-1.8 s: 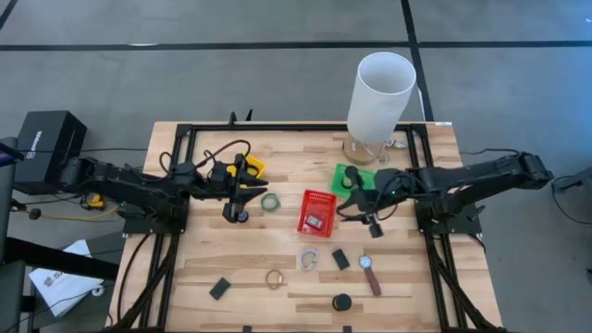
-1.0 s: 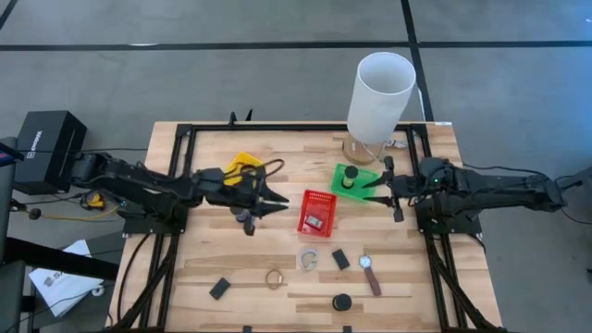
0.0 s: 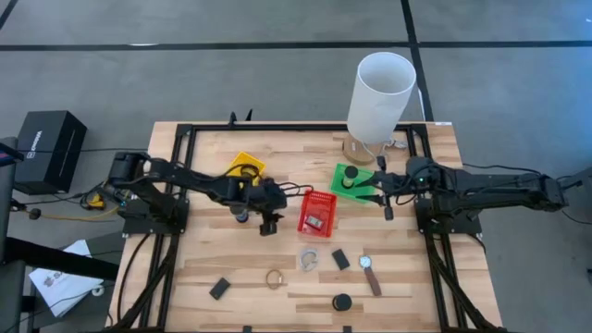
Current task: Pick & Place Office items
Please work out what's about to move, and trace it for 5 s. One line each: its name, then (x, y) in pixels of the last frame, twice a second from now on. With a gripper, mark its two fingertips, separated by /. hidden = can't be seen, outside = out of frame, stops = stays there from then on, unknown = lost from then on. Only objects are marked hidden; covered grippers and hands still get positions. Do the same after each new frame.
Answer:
robot's left gripper: (282, 206)/(282, 216) (276, 206)/(277, 215) (273, 202)/(275, 210) (270, 206)/(272, 214) (272, 210)/(272, 211) (275, 203)/(275, 203) (262, 181)/(263, 182) (250, 177)/(251, 177) (248, 177)/(249, 178) (248, 179)/(251, 180) (248, 173)/(253, 176)

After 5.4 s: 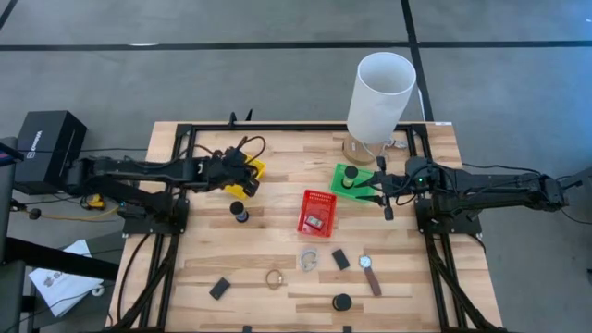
blue bottle with black cap: (240, 212) (240, 212) (240, 212) (240, 212) hidden hidden hidden hidden (272, 215) (300, 208) (316, 231)
robot's left gripper: (250, 167)/(254, 170) (255, 187)/(258, 194) (252, 196)/(256, 209) (244, 201)/(249, 215) (242, 200)/(247, 216) (239, 202)/(244, 217) (239, 203)/(243, 216) (245, 204)/(249, 216) (274, 202)/(276, 214) (298, 196)/(297, 210) (316, 220)/(312, 235)

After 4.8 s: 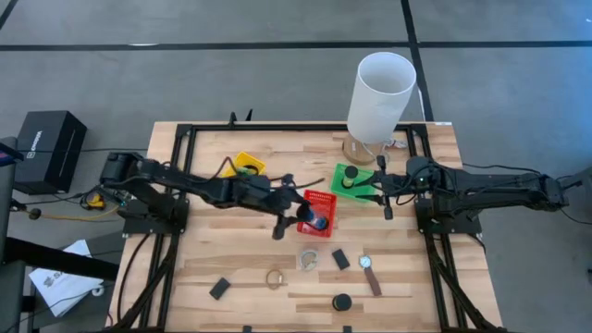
blue bottle with black cap: (313, 218) (306, 246) (292, 260) (290, 240) hidden (290, 237) stops
robot's left gripper: (313, 207)/(311, 221) (312, 238)/(309, 252) (294, 253)/(291, 267) (294, 227)/(293, 240) (290, 229)/(288, 242) (291, 227)/(289, 243) (289, 217)/(286, 234) (277, 202)/(275, 219) (281, 207)/(279, 221) stops
robot's right gripper: (355, 196)/(354, 186) (355, 196)/(354, 186) (355, 196)/(354, 187) (355, 196)/(354, 187) (355, 195)/(354, 186) (353, 196)/(353, 188) (329, 199)/(328, 189) (305, 211)/(303, 200) (287, 234)/(283, 217) (278, 243)/(274, 226) (282, 243)/(278, 227)

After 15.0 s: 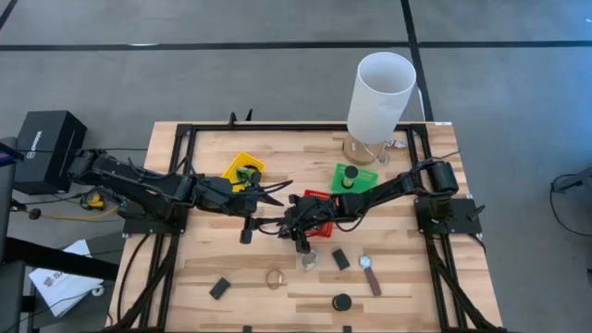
robot's right gripper: (278, 235)/(277, 225) (282, 229)/(281, 219) (298, 213)/(299, 202) (330, 197)/(333, 187) (354, 187)/(358, 179) (351, 187)/(354, 179) (346, 188)/(350, 180) (347, 187)/(351, 179) (347, 189)/(352, 180) (346, 184)/(351, 175) (351, 190)/(356, 180)

